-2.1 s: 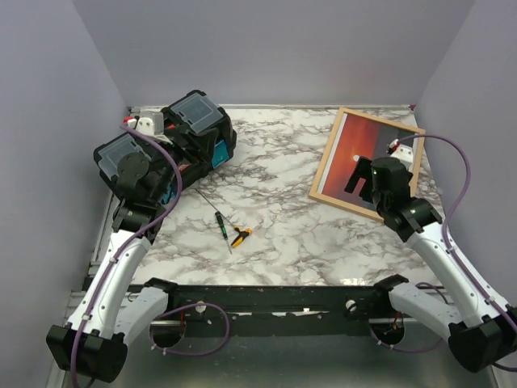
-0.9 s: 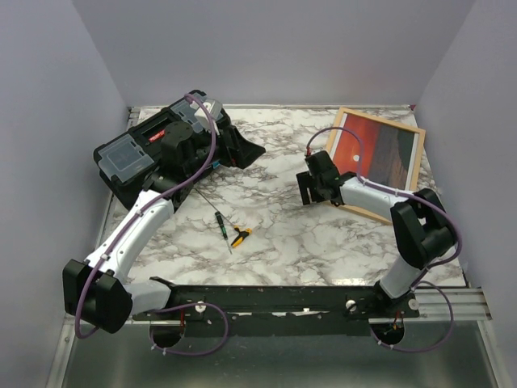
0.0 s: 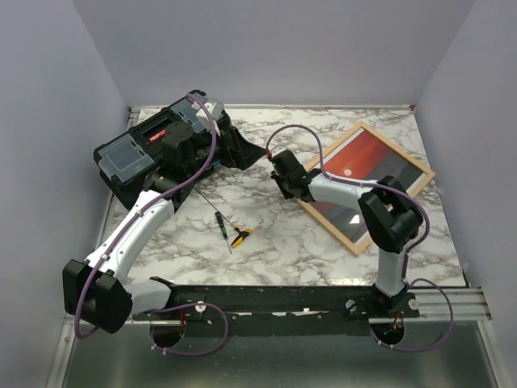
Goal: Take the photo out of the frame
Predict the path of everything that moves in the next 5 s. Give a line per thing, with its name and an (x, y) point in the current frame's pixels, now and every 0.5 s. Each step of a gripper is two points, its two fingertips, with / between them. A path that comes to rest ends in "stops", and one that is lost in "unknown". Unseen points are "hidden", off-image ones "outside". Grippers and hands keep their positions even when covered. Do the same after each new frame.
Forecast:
wooden picture frame with sunset photo: (359, 182) (352, 188) (347, 192) (347, 191) (345, 191) (341, 192) (338, 192) (337, 193) (336, 192) (335, 190) (348, 176)
robot's left gripper: (248, 144)/(266, 150) (241, 146)/(261, 151) (246, 155)/(264, 153) (257, 174)/(270, 164) (269, 186)/(278, 174) (272, 193)/(277, 184) (276, 191)/(278, 187) (275, 191)/(277, 187) (273, 192)/(276, 188) (273, 188)/(276, 185) (231, 150)/(250, 144)
robot's right gripper: (285, 191)/(289, 188) (288, 213)/(302, 206) (291, 222)/(300, 218) (294, 215)/(298, 213) (288, 206)/(292, 205) (284, 207)/(288, 205) (280, 207)/(288, 205) (272, 213)/(293, 203) (284, 210)/(295, 202) (286, 206)/(291, 203) (303, 185)/(310, 180)

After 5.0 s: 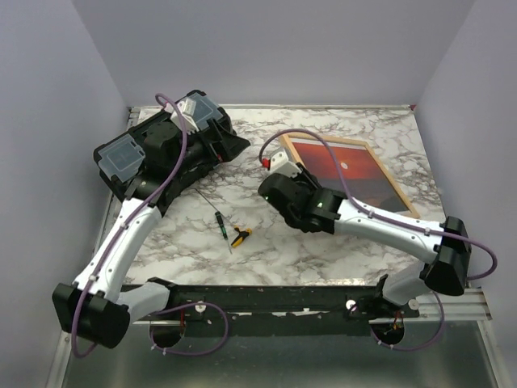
wooden picture frame with sunset photo: (349, 175) (316, 142) (315, 124) (304, 113) (321, 127) (307, 155) (313, 161) (321, 163) (321, 163) (323, 165) (353, 188)
robot's left gripper: (228, 145)/(248, 141) (195, 132)/(224, 134) (194, 132)/(223, 133) (195, 132)/(224, 133) (201, 134)/(228, 135) (204, 135)/(231, 136) (208, 137)/(234, 138) (214, 139)/(239, 140) stops
robot's right gripper: (305, 180)/(312, 176) (287, 127)/(296, 123) (300, 87)/(309, 87) (296, 69)/(302, 72) (358, 81)/(361, 86) (363, 157)/(368, 160) (383, 159)/(395, 165) (325, 178)/(343, 177) (298, 193)/(312, 182) (300, 199)/(309, 191) (312, 192)/(313, 192)

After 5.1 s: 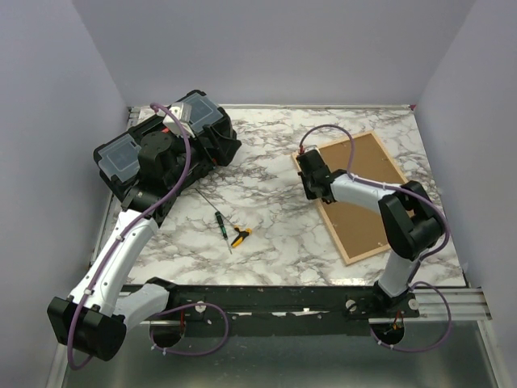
green and black screwdriver: (223, 230) (223, 230) (223, 230) hidden hidden hidden (235, 213) (290, 176) (321, 174) (318, 176) (315, 186)
robot's left gripper: (216, 140)/(239, 141) (214, 141)/(238, 141) (213, 139)/(238, 140) (209, 138)/(235, 139) (195, 133)/(222, 134) (194, 132)/(220, 133) (198, 131)/(224, 134) (245, 142)/(263, 147) (299, 179)/(306, 185) (317, 207)/(319, 210) (309, 205)/(309, 205)
robot's right gripper: (312, 192)/(313, 192) (289, 177)/(309, 177) (261, 218)/(277, 218) (220, 232)/(232, 228) (217, 230)/(227, 226) (221, 227)/(222, 226) (225, 203)/(225, 203) (299, 169)/(299, 169) (322, 172)/(322, 172) (318, 173)/(319, 173) (313, 191)/(331, 191)

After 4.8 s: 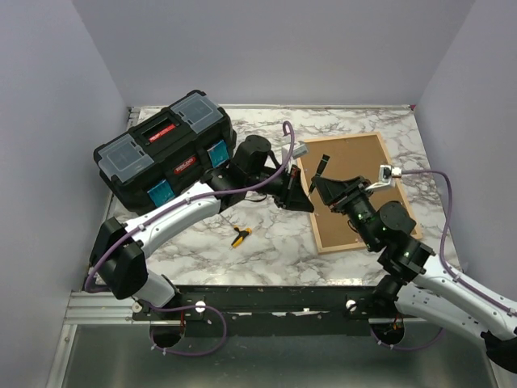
green and black screwdriver: (317, 177) (314, 197) (308, 217) (308, 225) (308, 228) (323, 222) hidden hidden hidden hidden hidden
robot's left gripper: (313, 207)/(314, 208) (303, 217)/(303, 217) (303, 234)/(303, 234) (302, 241)/(302, 241) (301, 242)/(301, 242) (299, 221)/(299, 242) (249, 157)/(274, 179) (227, 147)/(257, 162) stops
robot's right gripper: (313, 177)/(318, 178) (333, 200)/(350, 195) (307, 213)/(322, 209) (305, 219)/(312, 216) (306, 223)/(310, 221) (315, 219)/(319, 217) (334, 212)/(339, 213) (323, 210)/(328, 210) (318, 205)/(323, 206) (323, 209)/(327, 209) (322, 208)/(326, 209)

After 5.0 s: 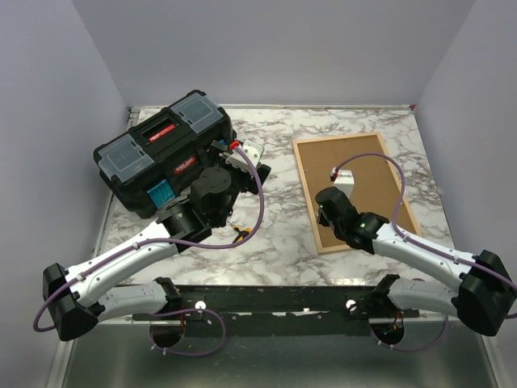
robot's right gripper: (322, 209)/(326, 209) (321, 204)/(325, 204) (323, 199)/(327, 200) (322, 171)/(326, 172) (313, 166)/(317, 166) (309, 155)/(313, 156) (310, 157)/(314, 157) (312, 153)/(316, 154) (311, 161)/(315, 162) (312, 166)/(316, 166) (309, 162)/(313, 163)

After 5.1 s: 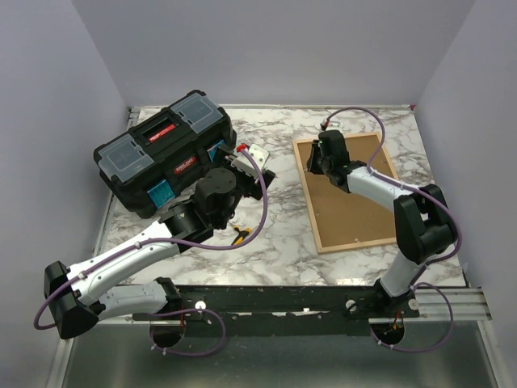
wooden picture frame with sunset photo: (352, 188) (352, 188) (352, 188) (352, 188) (352, 188) (352, 188) (355, 192) (355, 201) (350, 197) stops
robot's left gripper: (235, 153)/(264, 169) (236, 154)/(265, 170) (238, 154)/(267, 171) (287, 197)/(310, 207) (305, 250)/(328, 252) (308, 243)/(327, 243) (312, 237)/(314, 237) (279, 220)/(281, 221) (272, 179)/(283, 188) (263, 215)/(286, 209) (284, 233)/(300, 218)
robot's right gripper: (309, 164)/(313, 164) (310, 169)/(314, 169) (322, 168)/(326, 168) (360, 173)/(365, 174) (369, 176)/(374, 177) (371, 181)/(375, 182) (371, 182)/(376, 183) (366, 185)/(370, 186) (355, 188)/(360, 189) (351, 189)/(356, 189) (351, 190)/(356, 190)

